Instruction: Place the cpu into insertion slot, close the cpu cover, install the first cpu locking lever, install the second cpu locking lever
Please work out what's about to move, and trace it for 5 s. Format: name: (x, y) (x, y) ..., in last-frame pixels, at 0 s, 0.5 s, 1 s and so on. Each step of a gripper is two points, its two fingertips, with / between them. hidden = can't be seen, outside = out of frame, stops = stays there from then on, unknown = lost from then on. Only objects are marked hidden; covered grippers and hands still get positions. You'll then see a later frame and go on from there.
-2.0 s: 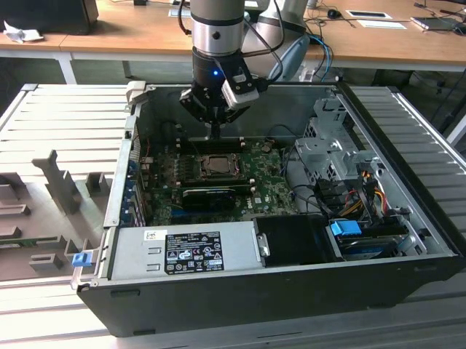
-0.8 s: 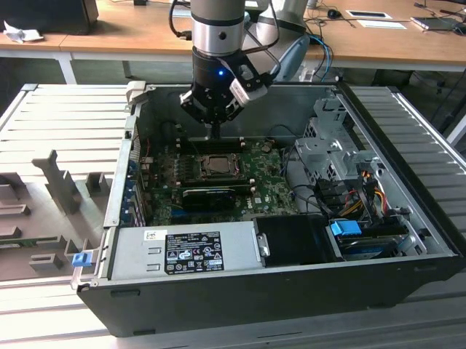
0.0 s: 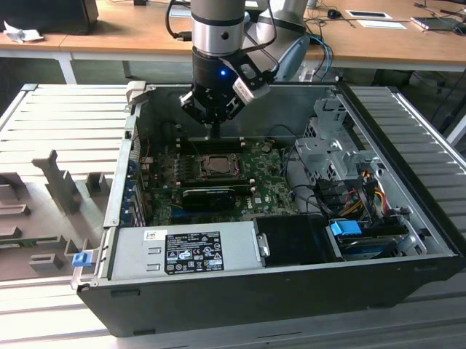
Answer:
gripper: (215, 140)/(215, 140) (215, 140)/(214, 140) (214, 140)/(214, 140) (214, 142)/(214, 142) (212, 143)/(212, 143) (201, 144)/(201, 144) (189, 145)/(189, 145) (186, 148)/(185, 148) (184, 144)/(183, 144) (188, 143)/(188, 143) (193, 143)/(192, 143)

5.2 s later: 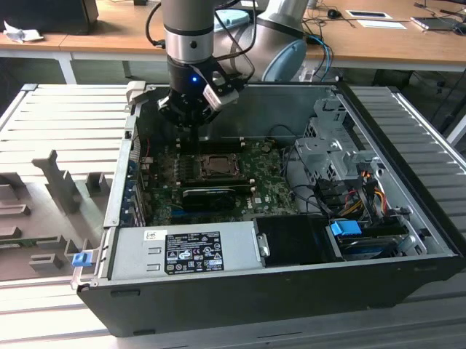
first metal cpu locking lever: (199, 146) (210, 148) (215, 148) (215, 148) (215, 149) (216, 149) (216, 150) (216, 151) (217, 152) stops
gripper: (194, 143)/(194, 143) (209, 144)/(209, 144) (212, 143)/(212, 143) (213, 145)/(213, 145) (215, 147)/(215, 147) (218, 147)/(217, 147) (221, 148)/(220, 148) (223, 148)/(223, 148) (225, 149)/(225, 149) (225, 152)/(225, 152) (226, 154)/(225, 154)

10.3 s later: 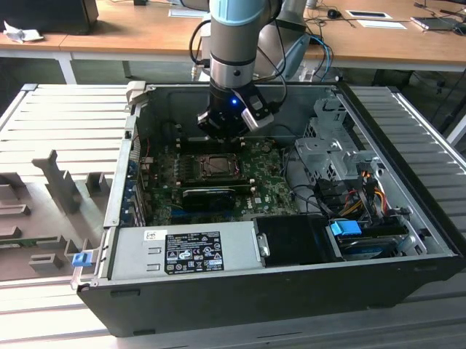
gripper: (226, 152)/(226, 152) (227, 153)/(226, 153) (227, 154)/(226, 154) (227, 150)/(227, 150) (227, 145)/(227, 145) (228, 149)/(228, 149) (229, 156)/(229, 156) (230, 153)/(230, 153) (230, 156)/(230, 156) (230, 161)/(229, 161) (229, 164)/(229, 164)

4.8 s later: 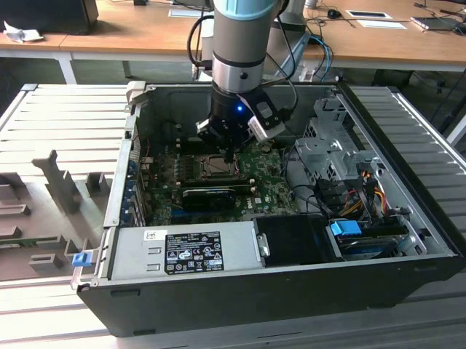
gripper: (229, 164)/(229, 164) (228, 165)/(227, 165) (226, 169)/(226, 169) (223, 171)/(223, 171) (216, 172)/(216, 172) (212, 175)/(212, 175) (210, 177)/(210, 177) (208, 180)/(207, 180) (202, 180)/(202, 180) stops

